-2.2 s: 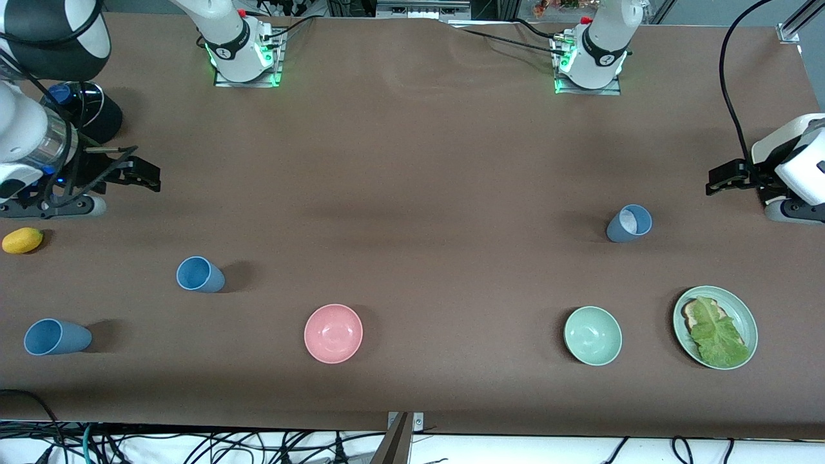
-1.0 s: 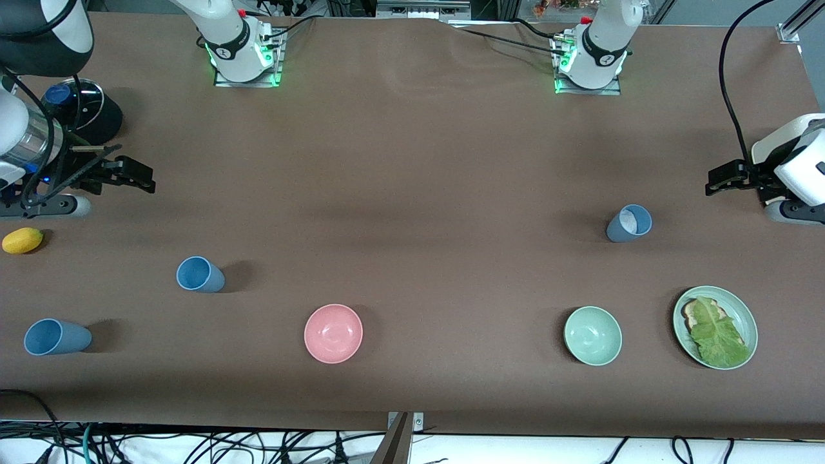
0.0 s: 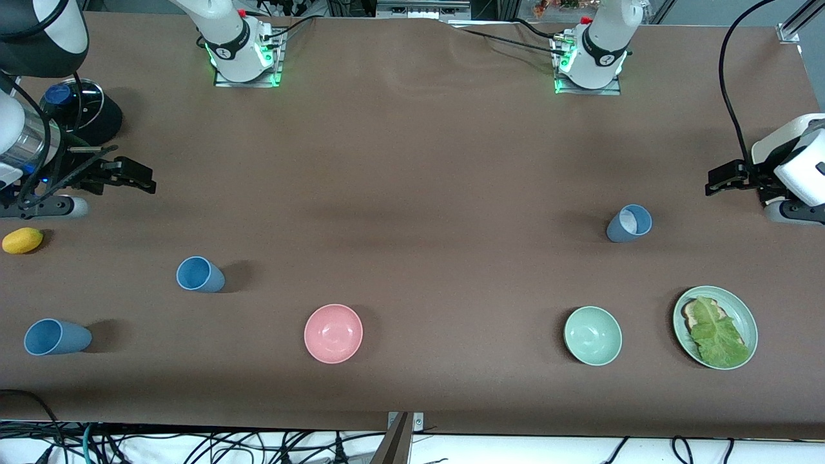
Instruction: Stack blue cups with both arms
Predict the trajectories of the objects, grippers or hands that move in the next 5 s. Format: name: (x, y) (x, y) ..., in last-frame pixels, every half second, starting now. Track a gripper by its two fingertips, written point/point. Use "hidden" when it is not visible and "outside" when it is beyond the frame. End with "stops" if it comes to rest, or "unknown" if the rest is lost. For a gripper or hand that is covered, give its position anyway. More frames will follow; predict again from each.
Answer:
pale blue cup: (629, 223) (629, 223) (629, 223) (629, 223) (629, 223) (629, 223) (629, 223) (629, 222) (629, 222) (619, 226) (569, 225)
robot's left gripper: (709, 190)/(759, 195) (709, 190)/(759, 195) (708, 191)/(758, 196) (690, 206)/(735, 210) (671, 226)/(710, 228) (650, 221)/(685, 222) (641, 218)/(676, 219) (634, 215)/(665, 217) (643, 218)/(648, 219) (641, 225)/(642, 225) (584, 224)/(584, 224)
robot's right gripper: (103, 190)/(151, 189) (105, 190)/(153, 189) (105, 193)/(153, 191) (98, 198)/(146, 197) (99, 224)/(148, 224) (111, 247)/(159, 245) (142, 271)/(182, 269) (142, 274)/(181, 272) (154, 277)/(189, 275) (170, 276)/(183, 276) (181, 275)/(183, 274)

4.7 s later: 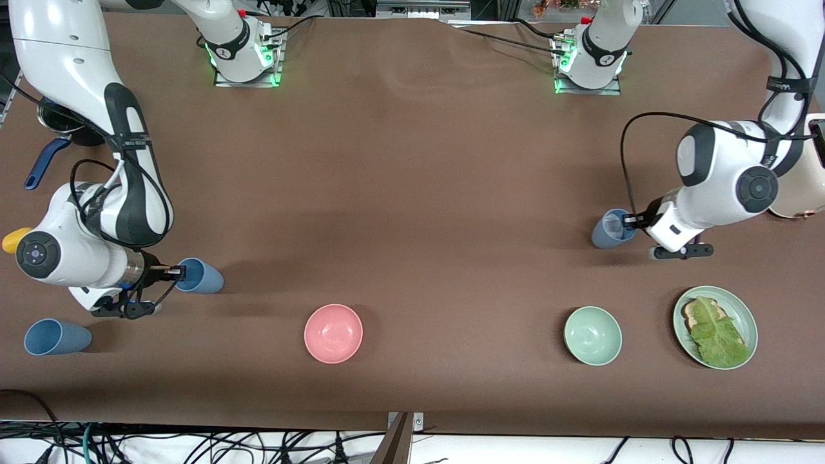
blue cup: (198, 276) (196, 274) (184, 262) (179, 252) (184, 250) (226, 245) (301, 239) (380, 232) (436, 227) (449, 225) (451, 225)
pale blue cup: (614, 228) (548, 223) (497, 224) (464, 223) (453, 229) stops
robot's left gripper: (629, 226)/(629, 226) (559, 220)/(559, 220) (508, 215)/(508, 215) (467, 211)/(467, 210) (462, 220)/(463, 219) (454, 229)/(476, 218) (522, 249)/(556, 229) (601, 257)/(636, 243) (655, 257)/(691, 247) stops
robot's right gripper: (177, 276)/(181, 276) (179, 274)/(181, 274) (162, 264)/(164, 264) (154, 251)/(156, 251) (160, 251)/(163, 250) (203, 245)/(205, 245) (287, 236)/(289, 237) (362, 222)/(364, 223) (426, 213)/(428, 214) (434, 211)/(436, 212) (433, 210)/(435, 211)

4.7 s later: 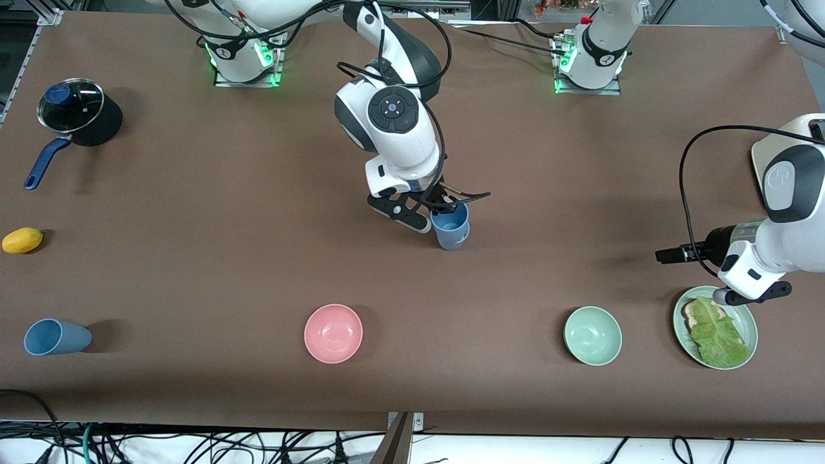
robot's left gripper: (658, 255)/(696, 248) (658, 255)/(695, 248) (662, 255)/(699, 248) (671, 250)/(709, 243) (676, 240)/(717, 234) (701, 202)/(748, 199) (684, 195)/(733, 195) stops
robot's right gripper: (434, 210)/(436, 211) (430, 209)/(432, 210) (432, 209)/(434, 210) (425, 209)/(438, 215) (350, 220)/(388, 234) (225, 236)/(266, 250) (147, 211)/(191, 224) (144, 196)/(188, 207) (112, 199)/(156, 208) (109, 195)/(154, 203) (114, 184)/(158, 192)

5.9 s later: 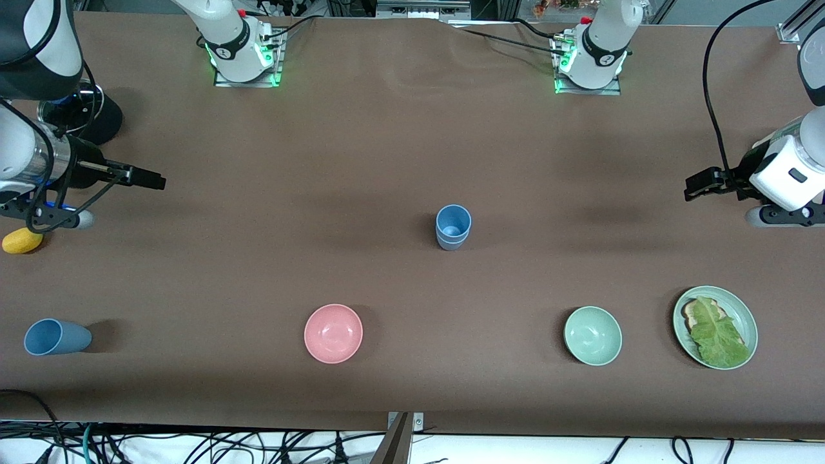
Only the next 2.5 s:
robot's right gripper: (118, 176)/(161, 184) (101, 180)/(150, 188) (100, 190)/(150, 197) (108, 188)/(156, 194) (114, 178)/(161, 186) (107, 181)/(154, 189)

